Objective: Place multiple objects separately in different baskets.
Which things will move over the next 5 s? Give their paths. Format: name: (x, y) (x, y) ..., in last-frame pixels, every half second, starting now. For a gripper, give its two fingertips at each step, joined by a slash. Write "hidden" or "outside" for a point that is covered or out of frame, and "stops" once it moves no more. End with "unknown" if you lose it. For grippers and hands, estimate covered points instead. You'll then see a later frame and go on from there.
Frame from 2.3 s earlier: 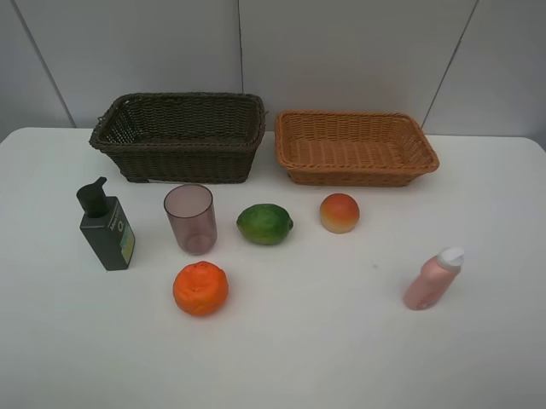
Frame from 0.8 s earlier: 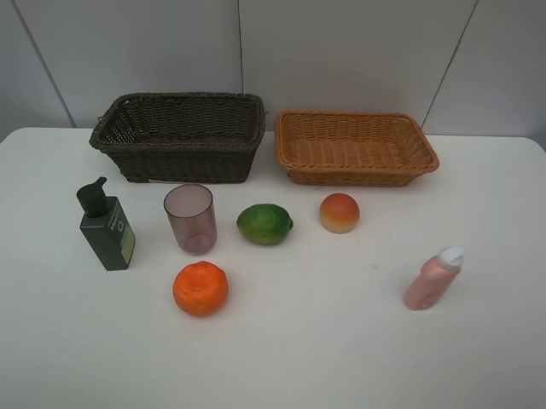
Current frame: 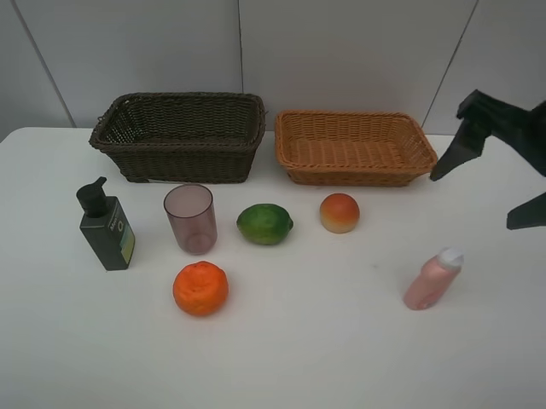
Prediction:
pink bottle with white cap: (433, 279) (433, 279) (433, 279) (433, 279) (432, 280) (421, 236) (377, 172) (280, 109) (224, 89) (215, 111) (212, 131)
right gripper: (432, 179)/(508, 227) (423, 226)/(502, 272) (403, 247)/(476, 291) (408, 266)/(453, 295) (415, 273)/(443, 293) (407, 234)/(435, 244) (365, 175)/(395, 172) (270, 112)/(298, 103) (214, 93)/(241, 87) (205, 117)/(232, 111) (197, 129)/(237, 123)

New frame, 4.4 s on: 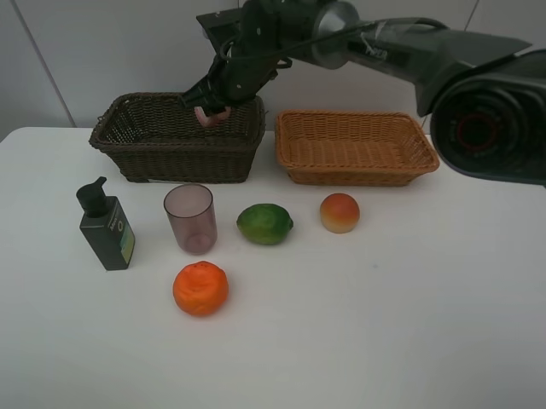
pink bottle with white cap: (215, 109) (213, 128) (211, 143) stops
right gripper: (206, 115)/(231, 110) (198, 128)/(237, 122) (201, 130)/(251, 124) (242, 113)/(297, 110) (285, 155)/(345, 147) (316, 205)/(374, 204) (312, 203)/(368, 206) (309, 209)/(365, 211) (312, 216)/(363, 217) (316, 219)/(360, 219) (320, 221)/(358, 221)

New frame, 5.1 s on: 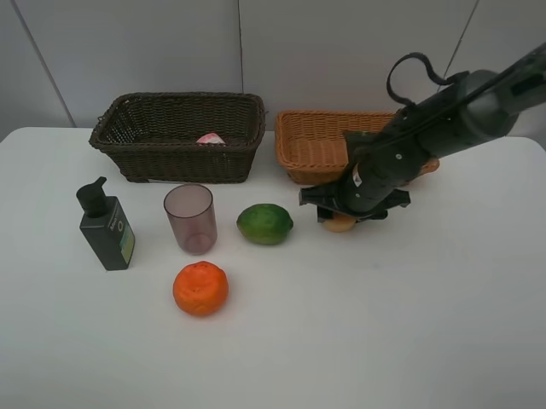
peach: (340, 213) (343, 176) (347, 138) (343, 119) (341, 128) (339, 131) stops
right gripper: (321, 222)/(357, 222) (325, 185)/(361, 183) (329, 148)/(365, 145) (325, 127)/(359, 124) (323, 138)/(356, 135) (321, 138)/(366, 130) (309, 166)/(348, 142) (278, 211)/(298, 176) (259, 234)/(271, 201) (261, 242)/(271, 206) (260, 249)/(270, 211)

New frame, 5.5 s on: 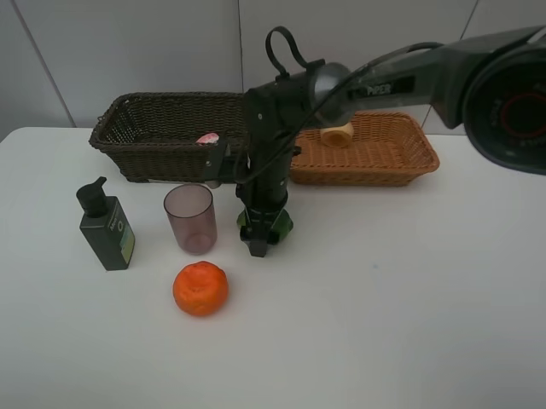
peach: (337, 132) (337, 132) (337, 132) (337, 132) hidden (337, 132) (333, 132) (320, 132) (303, 130) stops
green lime: (264, 224) (265, 217) (266, 211) (289, 186) (345, 137) (370, 129) (368, 141) (357, 144) stops
right gripper: (258, 256)/(269, 216) (257, 247)/(271, 209) (256, 238)/(273, 202) (272, 206)/(301, 179) (320, 145)/(366, 133) (348, 134)/(388, 128) (350, 144)/(389, 142) (341, 139)/(389, 139) (342, 138)/(395, 129) (361, 157)/(420, 147) (469, 162)/(510, 158)

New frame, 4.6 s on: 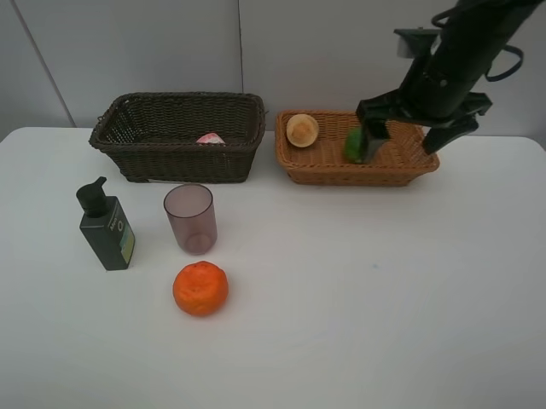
right gripper: (367, 162)/(427, 153) (509, 162)/(541, 160) outside outside outside outside outside outside outside outside outside
left gripper: outside outside outside outside outside outside outside outside (0, 183)/(54, 181) (29, 195)/(86, 193) (59, 207)/(119, 204)

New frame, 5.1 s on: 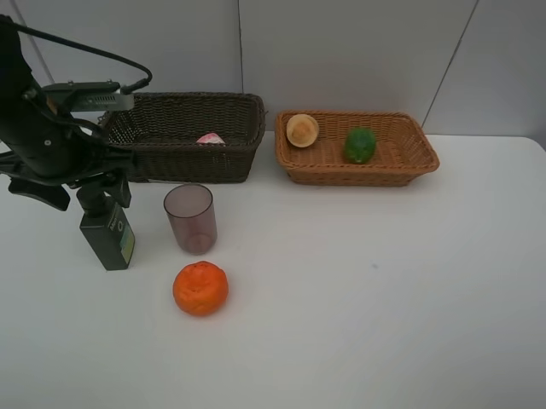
dark green pump bottle: (107, 227) (107, 227) (107, 227) (106, 227) (105, 228) (105, 174) (116, 109) (132, 100) (142, 121) (166, 125) (188, 125)
left gripper: (66, 210)/(127, 207) (73, 219)/(133, 217) (80, 226)/(134, 226) (84, 224)/(122, 228) (83, 224)/(121, 228) (81, 166)/(120, 171) (95, 99)/(131, 103) (113, 89)/(146, 93) (123, 112)/(154, 114) (126, 102)/(167, 106) (126, 89)/(176, 94)

